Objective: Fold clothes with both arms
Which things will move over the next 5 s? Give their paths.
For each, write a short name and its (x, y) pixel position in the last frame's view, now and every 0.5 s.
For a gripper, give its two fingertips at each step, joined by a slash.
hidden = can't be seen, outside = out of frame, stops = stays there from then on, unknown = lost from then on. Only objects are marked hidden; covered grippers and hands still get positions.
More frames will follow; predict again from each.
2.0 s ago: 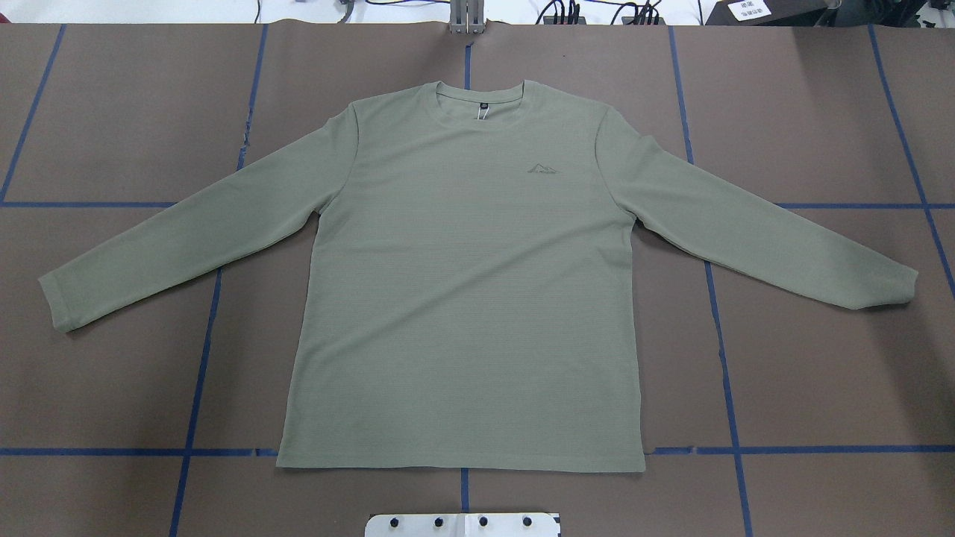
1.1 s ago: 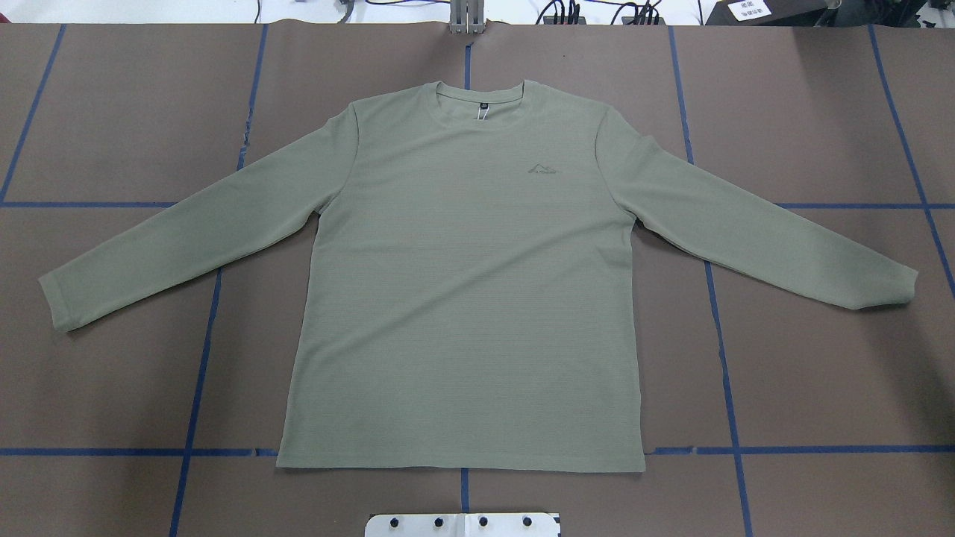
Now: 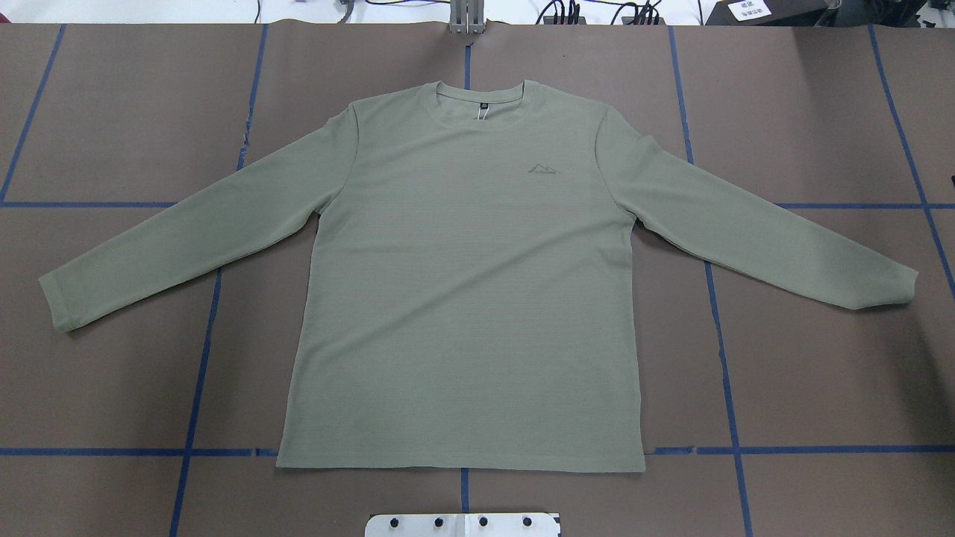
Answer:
robot's right gripper: (951, 185)/outside (863, 228)/(907, 227) (881, 263)/(916, 264) (888, 268)/(923, 269) (882, 264)/(912, 264) (885, 266)/(910, 265) (889, 270)/(918, 269) (889, 267)/(915, 266) (901, 265)/(901, 265) (898, 249)/(898, 249) (888, 203)/(888, 203)

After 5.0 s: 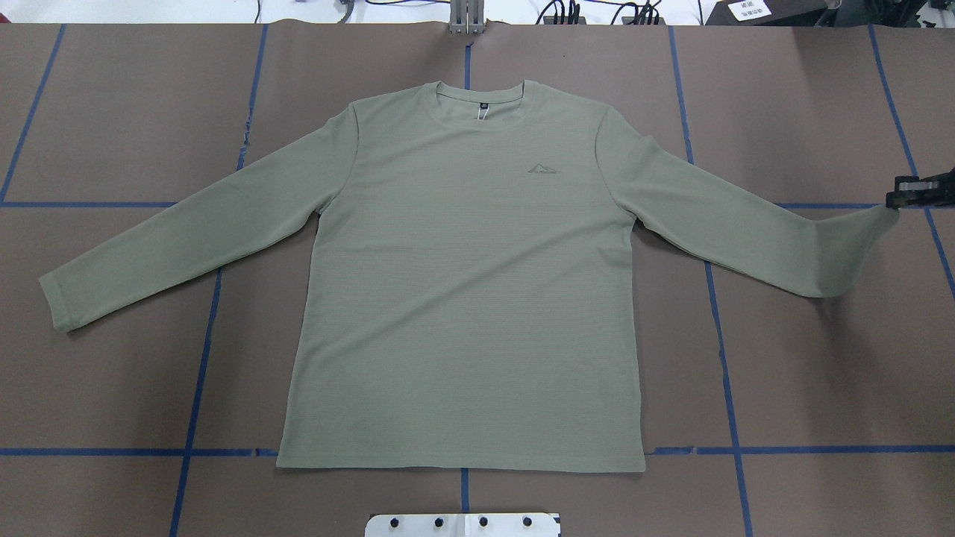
green long-sleeve shirt: (470, 272) (463, 267) (445, 268) (437, 268) (435, 272) stops
robot's left gripper: outside outside outside outside outside outside outside outside outside outside (9, 283)/(53, 307)
robot's right gripper: (886, 199)/(886, 199) (821, 92)/(821, 92) (624, 26)/(624, 26) (451, 17)/(451, 17) (390, 87)/(390, 87) (369, 112)/(369, 112) (341, 69)/(377, 84) (364, 29)/(429, 47) (540, 24)/(609, 25) (716, 66)/(782, 55) (777, 94)/(843, 81)

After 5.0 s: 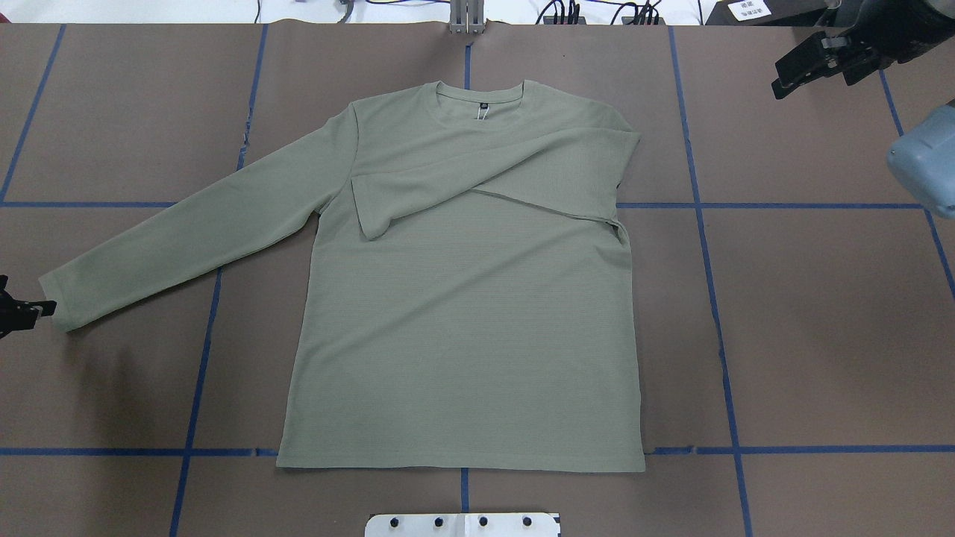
green long-sleeve shirt: (434, 279) (434, 279) (434, 279) (434, 279) (436, 279) (443, 278) (455, 277) (466, 281) stops
robot's left gripper: (10, 284)/(55, 309) (33, 302)/(75, 327) (57, 314)/(80, 330) (57, 317)/(79, 332) (73, 315)/(74, 315) (132, 221)/(134, 222) (255, 114)/(256, 115) (407, 60)/(409, 60) (525, 139)/(526, 139) (582, 206)/(583, 207) (585, 213)/(609, 221)

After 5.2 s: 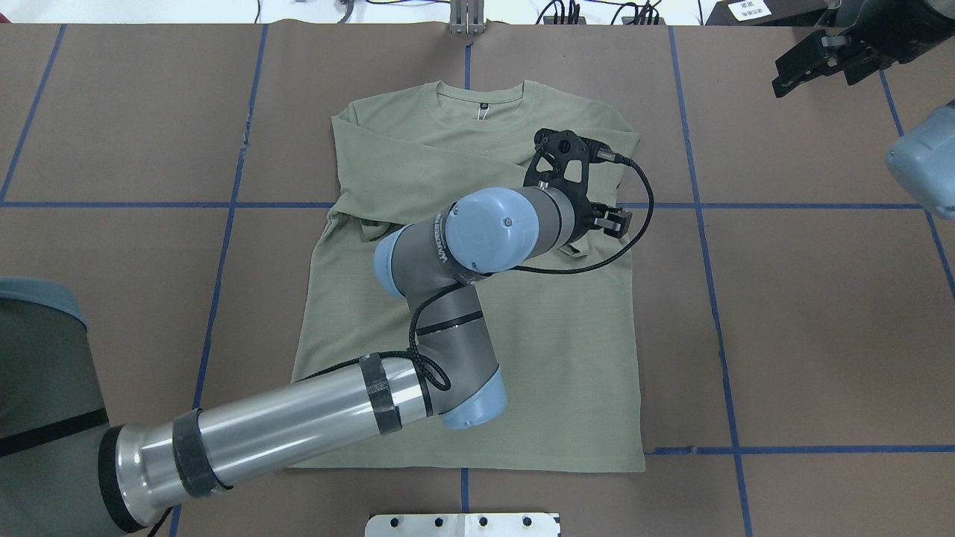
robot's left gripper: (576, 200)/(613, 212) (464, 166)/(512, 187) (324, 141)/(372, 170) (223, 140)/(269, 173) (208, 141)/(253, 173) stops
robot's right gripper: (775, 92)/(842, 80) (703, 109)/(765, 102) (589, 160)/(651, 156) (517, 167)/(574, 160) (504, 194)/(546, 184) (512, 208)/(545, 197) (516, 215)/(546, 204) (519, 217)/(543, 209) (520, 220)/(544, 212) (522, 221)/(542, 214) (534, 214)/(534, 214)

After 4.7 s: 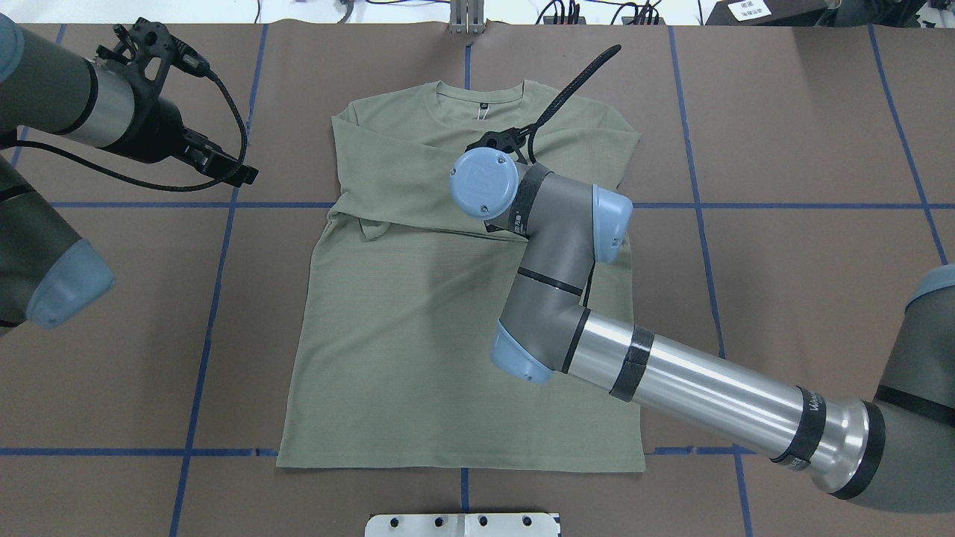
robot's left gripper: (207, 145)/(253, 176) (209, 146)/(254, 178) (210, 147)/(256, 178) (212, 147)/(258, 178) (212, 146)/(259, 176) (200, 164)/(253, 183) (232, 283)/(288, 285) (264, 400)/(309, 389) (279, 445)/(313, 434) (279, 456)/(314, 446) (275, 459)/(310, 449)
robot's right gripper: (532, 218)/(532, 218) (549, 200)/(550, 200) (594, 180)/(595, 180) (604, 181)/(606, 179) (583, 187)/(616, 172) (568, 205)/(625, 195) (567, 304)/(627, 312) (588, 381)/(643, 396) (592, 391)/(645, 407) (591, 394)/(645, 409) (590, 399)/(643, 414)

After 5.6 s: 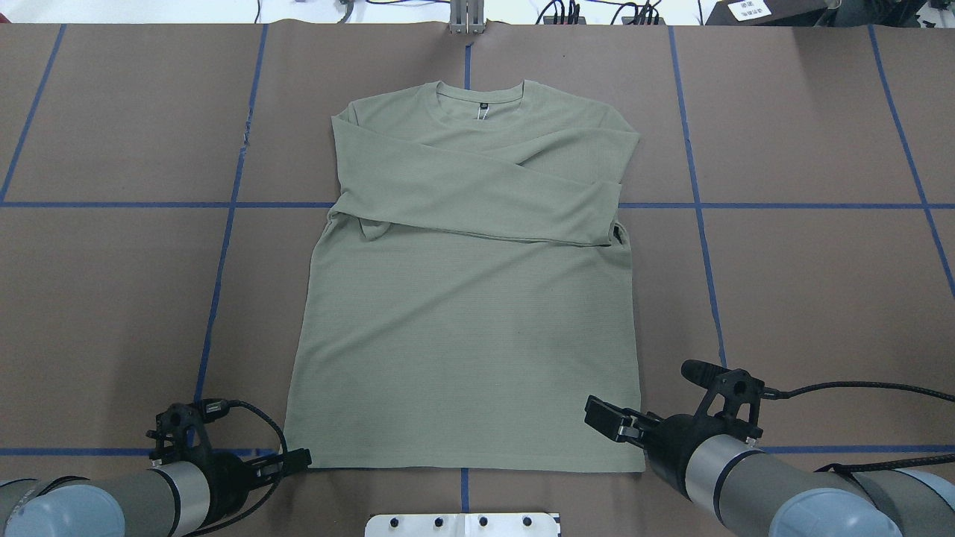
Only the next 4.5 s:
green long-sleeve shirt: (470, 286) (470, 286) (470, 286) (472, 286) (473, 286) (473, 286) (473, 286) (475, 287) (482, 288) (477, 346)
robot's left gripper: (278, 465)/(310, 457) (291, 463)/(304, 460) (299, 460)/(300, 460) (308, 460)/(309, 460) (312, 460)/(313, 460) (312, 461)/(313, 460) (313, 461)/(314, 461) (315, 462)/(316, 461) (317, 467)/(319, 466) (268, 504)/(269, 503)
robot's right gripper: (589, 402)/(642, 417) (589, 403)/(642, 417) (589, 412)/(640, 429) (603, 436)/(642, 459) (612, 453)/(650, 475) (613, 453)/(652, 474) (616, 453)/(653, 473) (630, 458)/(636, 461) (648, 449)/(650, 450) (676, 458)/(680, 460)

